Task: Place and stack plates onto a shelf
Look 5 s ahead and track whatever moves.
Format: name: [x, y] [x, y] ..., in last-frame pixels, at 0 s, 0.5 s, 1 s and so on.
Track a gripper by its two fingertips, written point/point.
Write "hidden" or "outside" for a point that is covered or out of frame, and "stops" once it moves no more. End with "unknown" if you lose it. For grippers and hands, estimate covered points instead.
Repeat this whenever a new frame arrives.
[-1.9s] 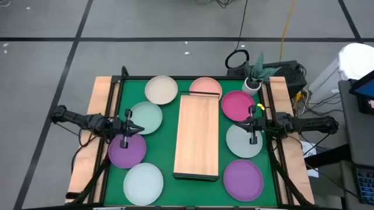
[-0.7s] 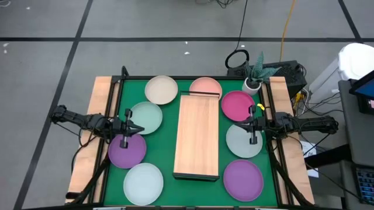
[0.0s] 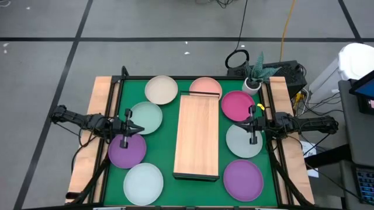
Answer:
robot's left gripper: [144, 129]/[144, 130] [144, 129]/[144, 130] [144, 129]/[144, 130] [144, 129]/[144, 130] [144, 129]/[144, 130] [144, 129]/[144, 130] [144, 129]/[144, 130] [144, 129]/[144, 130] [141, 124]/[141, 125] [144, 121]/[144, 122] [153, 129]/[153, 130]
robot's right gripper: [234, 125]/[234, 125] [234, 125]/[234, 125] [234, 125]/[234, 125] [235, 124]/[235, 124] [237, 121]/[237, 121] [234, 115]/[234, 115] [231, 108]/[231, 108] [227, 108]/[227, 108] [227, 117]/[227, 117] [228, 126]/[228, 126] [230, 134]/[230, 134]

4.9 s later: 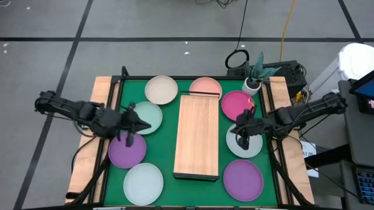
light blue plate: [244, 140] [244, 140] [244, 140] [244, 140] [246, 138] [247, 136] [246, 137] [249, 137] [250, 135] [241, 125] [216, 118]
robot's left gripper: [152, 126]/[152, 127] [156, 134]/[156, 135] [156, 135]/[156, 136] [156, 135]/[156, 136] [157, 135]/[156, 136] [157, 135]/[157, 136] stops
robot's right gripper: [230, 132]/[230, 132] [234, 144]/[234, 144] [241, 159]/[241, 159] [252, 159]/[252, 158] [257, 156]/[257, 151] [254, 154]/[254, 152] [252, 154]/[252, 154] [250, 155]/[250, 155] [250, 155]/[250, 155] [242, 143]/[242, 143] [221, 135]/[221, 135]

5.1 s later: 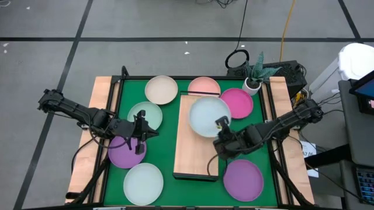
light blue plate: [210, 117] [196, 109] [196, 107] [198, 109] [199, 111] stops
robot's left gripper: [159, 134]/[159, 135] [159, 134]/[159, 135] [159, 134]/[159, 135] [159, 134]/[159, 135] [159, 134]/[159, 135] [159, 134]/[159, 135] [159, 135]/[159, 136] [157, 138]/[157, 139] [155, 140]/[155, 141] [146, 149]/[146, 150] [143, 146]/[143, 147]
robot's right gripper: [216, 134]/[216, 134] [205, 126]/[205, 126] [204, 124]/[204, 124] [206, 127]/[206, 127] [207, 127]/[207, 127] [207, 129]/[207, 128] [206, 135]/[204, 129] [209, 143]/[209, 136] [215, 156]/[215, 148] [216, 159]/[216, 152] [216, 160]/[215, 153]

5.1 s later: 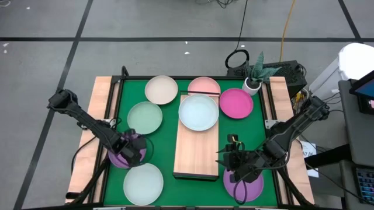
purple plate: [127, 150] [127, 150] [127, 150] [127, 151] [128, 151] [131, 151] [131, 151] [131, 151] [129, 150] [136, 148] [154, 147]
robot's left gripper: [140, 149]/[140, 150] [124, 165]/[124, 168] [119, 168]/[118, 171] [118, 169]/[117, 173] [119, 168]/[118, 172] [122, 165]/[121, 169] [123, 162]/[121, 171] [124, 163]/[122, 167] [122, 166]/[122, 166] [127, 165]/[127, 165] [141, 160]/[141, 160]
robot's right gripper: [215, 160]/[215, 153] [217, 163]/[216, 156] [213, 165]/[212, 158] stops

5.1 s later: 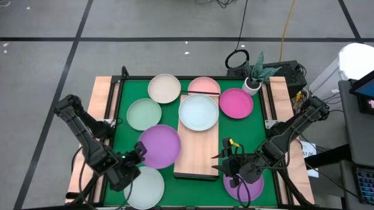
purple plate: [158, 146] [170, 149] [183, 151] [191, 154] [194, 154] [196, 152] stops
robot's left gripper: [145, 159]/[145, 159] [160, 158]/[159, 159] [170, 160]/[169, 160] [174, 162]/[174, 162] [177, 159]/[175, 160] [180, 161]/[177, 165] [178, 155]/[176, 160] [169, 141]/[168, 146] [160, 128]/[160, 133] stops
robot's right gripper: [212, 166]/[210, 158] [216, 169]/[215, 162] [223, 171]/[222, 163] [223, 172]/[222, 164] [223, 172]/[222, 164] [223, 172]/[222, 164] [220, 154]/[221, 147] [225, 128]/[228, 122] [231, 118]/[234, 113] stops

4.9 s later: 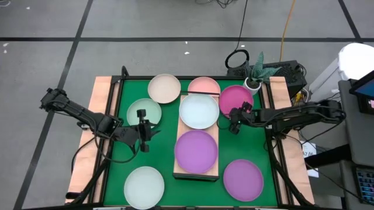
magenta plate: [236, 101] [236, 103] [236, 104] [235, 108] [236, 111] [236, 108] [229, 107] [216, 107] [203, 107] [199, 108] [198, 109]
robot's right gripper: [230, 117]/[233, 113] [230, 117]/[232, 113] [231, 115]/[231, 115] [227, 120]/[227, 120] [229, 123]/[229, 123] [230, 122]/[230, 122] [223, 119]/[223, 119] [206, 123]/[206, 123] [201, 124]/[201, 123] stops

